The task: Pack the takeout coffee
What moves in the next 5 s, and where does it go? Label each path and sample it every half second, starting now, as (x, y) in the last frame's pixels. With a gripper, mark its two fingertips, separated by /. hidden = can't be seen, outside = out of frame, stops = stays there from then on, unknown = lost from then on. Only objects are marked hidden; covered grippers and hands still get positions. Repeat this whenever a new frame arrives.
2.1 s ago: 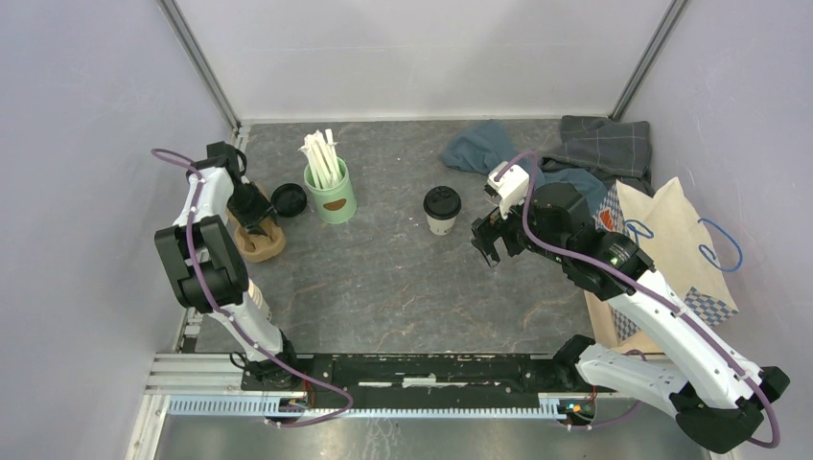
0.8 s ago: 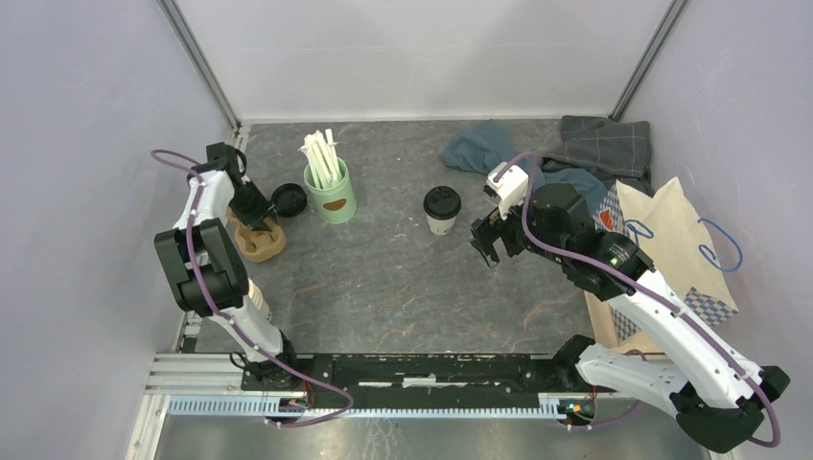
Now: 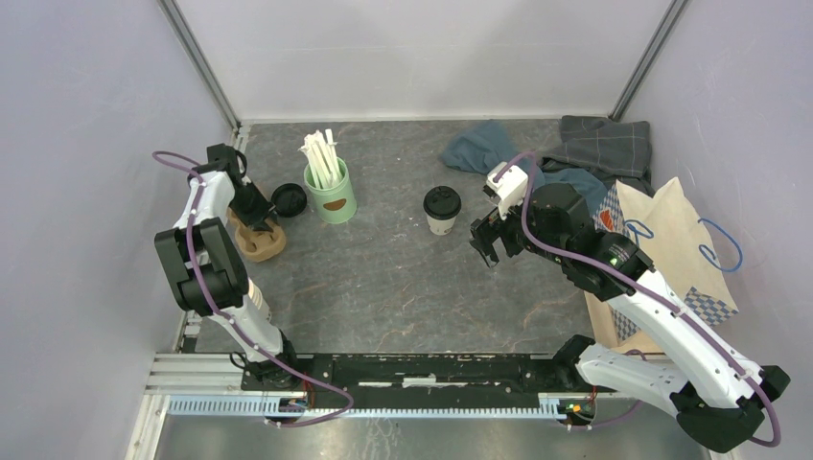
brown pulp cup carrier: (250, 225) (249, 223) (245, 220) (240, 208) (265, 177) (311, 145) (333, 147) (343, 140) (336, 137) (361, 137) (395, 141)
checkered paper bag with blue handles: (658, 267) (658, 267) (658, 267) (658, 267) (655, 267) (652, 267) (644, 268) (604, 268) (490, 253) (470, 261) (460, 264)
robot's left gripper: (274, 229)/(278, 225) (269, 226)/(273, 223) (264, 226)/(268, 224) (257, 212)/(261, 209) (293, 170)/(297, 168) (328, 166)/(332, 165) (354, 175)/(358, 174) (361, 171)/(365, 170) (350, 166)/(354, 166) (354, 168)/(358, 168) (413, 184)/(417, 187)
robot's right gripper: (471, 240)/(501, 211) (471, 240)/(501, 211) (470, 240)/(501, 211) (468, 242)/(498, 212) (470, 207)/(507, 179) (588, 192)/(641, 191) (609, 220)/(634, 220) (541, 223)/(541, 223) (448, 285)/(448, 285) (419, 272)/(439, 246) (504, 152)/(548, 144)

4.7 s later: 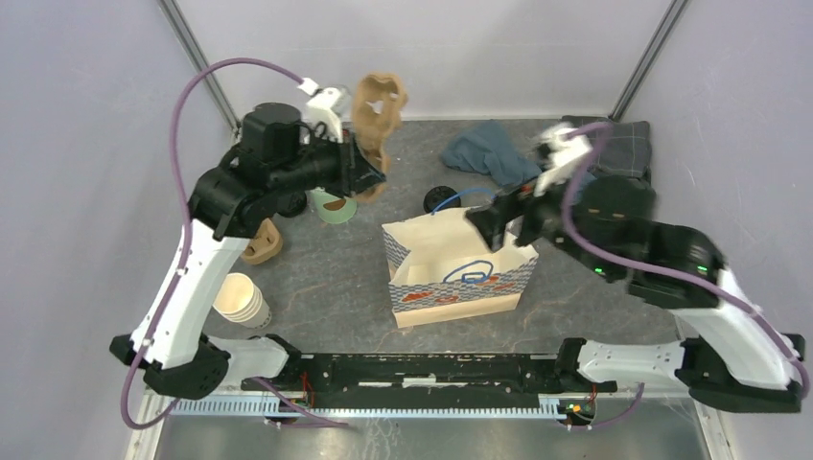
brown pulp cup carrier: (373, 137) (415, 145) (404, 156) (402, 172) (414, 180) (467, 192) (494, 232) (487, 248) (478, 244) (442, 260) (438, 261)
robot's left gripper: (381, 175)/(385, 176) (405, 194)/(409, 198) (386, 206)/(390, 210) (380, 219)/(383, 223) (370, 212)/(386, 235) (331, 212)/(368, 218) (390, 248)/(424, 250) (386, 262)/(403, 262) (396, 255)/(396, 255) stops
robot's right gripper: (465, 210)/(502, 190) (491, 124)/(520, 123) (456, 129)/(464, 128) (436, 150)/(438, 150) (444, 159)/(444, 159) (531, 178)/(531, 178) (539, 214)/(539, 214) (527, 226)/(527, 226) (518, 222)/(518, 222) (469, 236)/(469, 236) (464, 246)/(464, 246)

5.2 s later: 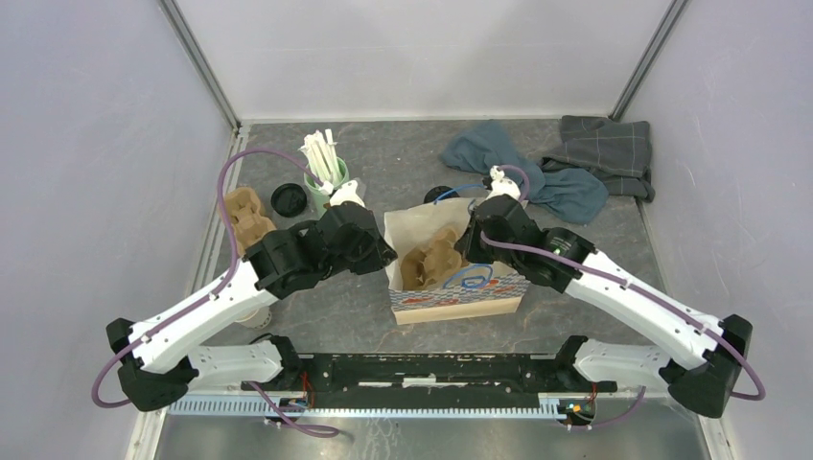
brown pulp cup carrier: (437, 260) (435, 264) (436, 267) (427, 270) (390, 271) (353, 273) stops
checkered paper bag with blue handles: (457, 260) (453, 258) (449, 257) (437, 257) (397, 259) (356, 260) (349, 260) stops
robot's left gripper: (395, 253)/(395, 253) (396, 251)/(396, 251) (395, 251)/(395, 251) (389, 249)/(389, 249) (339, 262)/(339, 262) (298, 269)/(298, 269) (296, 276)/(296, 276) stops
robot's right gripper: (457, 245)/(457, 245) (452, 251)/(452, 251) (454, 252)/(457, 252) (441, 222)/(470, 213) (491, 144)/(536, 136) (449, 198)/(483, 182) (421, 199)/(452, 179) (418, 193)/(453, 182) (422, 200)/(455, 190) stops

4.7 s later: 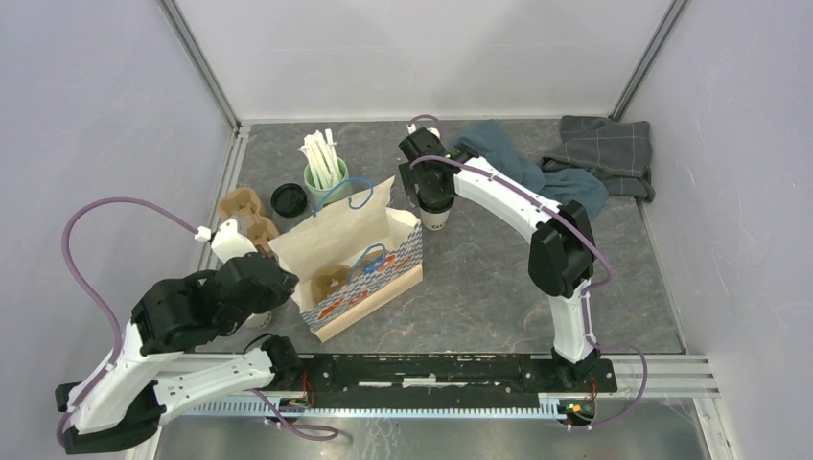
brown pulp cup carrier: (349, 273) (349, 273) (350, 273) (351, 273) (364, 262) (395, 247) (408, 239) (414, 238) (420, 238) stops
checkered paper bag with blue handles: (349, 260) (349, 260) (350, 260) (351, 259) (371, 248) (405, 238) (415, 238) (419, 243) (425, 249) stops
white coffee cup with black lid: (434, 207) (434, 205) (434, 204) (434, 203) (476, 178) (464, 175) (422, 228) hidden hidden hidden hidden
robot's left gripper: (297, 276)/(297, 276) (297, 276)/(297, 276) (298, 276)/(298, 276) (299, 275)/(299, 275) (316, 258)/(316, 258) (365, 238)/(365, 238) (375, 252)/(375, 252) (361, 246)/(361, 246) (354, 242)/(368, 241) (357, 245)/(357, 245) (367, 248)/(367, 248)
robot's right gripper: (422, 201)/(454, 192) (420, 197)/(454, 188) (422, 192)/(455, 185) (422, 193)/(451, 186) (450, 181)/(481, 172) (494, 166)/(527, 141) (418, 253)/(430, 216) (405, 282)/(416, 243) (397, 290)/(411, 252) (409, 281)/(421, 245) (411, 259)/(420, 225)

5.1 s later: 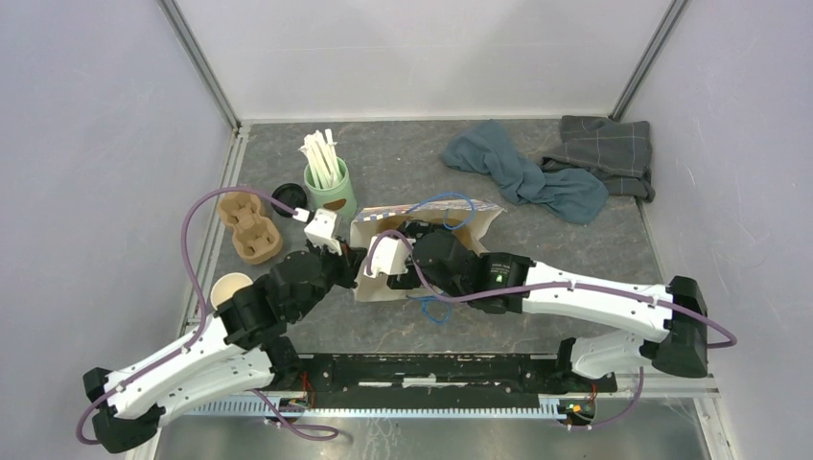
brown pulp cup carrier: (422, 236) (422, 236) (422, 236) (422, 237) (421, 243) (419, 252) (414, 260) (412, 264) stops
robot's left gripper: (366, 248)/(366, 248) (366, 251)/(366, 251) (368, 252)/(368, 252) (367, 251)/(367, 251) (364, 248)/(364, 248) (365, 249)/(365, 249) (342, 255)/(355, 252) (309, 246)/(328, 237) (305, 247)/(324, 237) (313, 249)/(333, 240) (316, 248)/(337, 239)
robot's right gripper: (409, 259)/(418, 225) (399, 266)/(405, 233) (398, 261)/(406, 229) (397, 261)/(404, 229) (391, 258)/(400, 226) (396, 272)/(406, 240) (391, 280)/(400, 249) (381, 276)/(391, 247) (379, 277)/(393, 243) (380, 274)/(398, 240) (372, 248)/(396, 213)

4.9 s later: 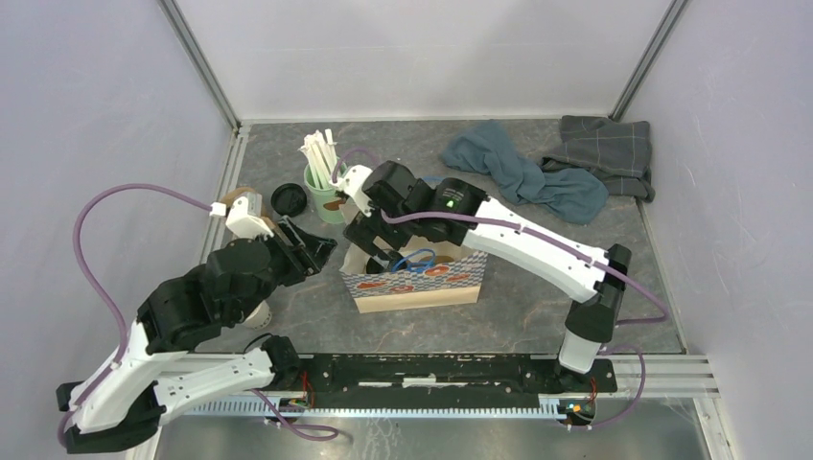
white wrapped straw: (325, 163) (325, 163) (325, 163) hidden hidden (330, 158) (339, 148) (384, 192) (404, 246) (396, 253) (396, 253)
robot's left gripper: (315, 248)/(336, 240) (321, 190)/(354, 178) (325, 161)/(354, 152) (324, 174)/(342, 171) (330, 178)/(330, 178) (317, 150)/(317, 150) (303, 144)/(303, 144) (356, 205)/(356, 205) (348, 182)/(375, 179) (226, 91)/(263, 106) (188, 70)/(234, 86)
robot's right gripper: (373, 251)/(396, 216) (395, 213)/(428, 179) (433, 202)/(471, 168) (451, 202)/(490, 167) (457, 203)/(496, 168) (464, 205)/(503, 169) (458, 206)/(496, 169) (476, 190)/(518, 154) (492, 184)/(536, 150) (607, 123)/(660, 101) (595, 115)/(651, 96)

